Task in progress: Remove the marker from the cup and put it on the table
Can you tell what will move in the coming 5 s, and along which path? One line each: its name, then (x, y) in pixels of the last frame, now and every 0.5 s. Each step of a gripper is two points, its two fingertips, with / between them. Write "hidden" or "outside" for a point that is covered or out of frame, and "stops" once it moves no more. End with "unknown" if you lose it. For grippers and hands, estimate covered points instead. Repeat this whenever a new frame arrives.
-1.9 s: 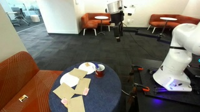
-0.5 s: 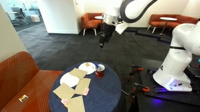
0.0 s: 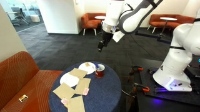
gray marker with blue cap: (98, 68) (98, 68) (98, 68) (98, 68) (98, 68) (98, 68) (98, 68) (98, 68) (98, 68) (97, 65) (95, 58)
gripper: (105, 47)/(100, 51) (104, 50)/(99, 56) (101, 53)/(97, 58) (99, 58)/(94, 63) (97, 59)/(92, 64) (97, 61)/(92, 65) (98, 62)/(93, 67) (97, 64)/(94, 66) (96, 65)/(95, 66) (95, 60)/(93, 61) (92, 52)/(91, 54)

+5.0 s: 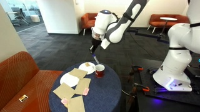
gray marker with blue cap: (95, 58) (93, 56) (93, 59) (97, 65) (100, 71) (102, 77) (103, 80) (103, 84) (102, 89) (101, 94) (100, 98)
gripper: (92, 52)/(91, 54) (90, 49)/(89, 51) (88, 52)/(88, 54) (92, 58)/(92, 60) (94, 65)/(94, 68) (95, 73)/(96, 76) (96, 78)/(98, 81) (97, 83)/(98, 86) (95, 89)/(97, 92) (95, 94)/(96, 96) (94, 95)/(96, 99)

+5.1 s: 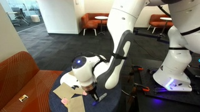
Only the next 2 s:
gripper: (93, 95)/(96, 100) (89, 92)/(95, 103) (87, 88)/(93, 99) (88, 79)/(93, 91) (90, 73)/(95, 85)

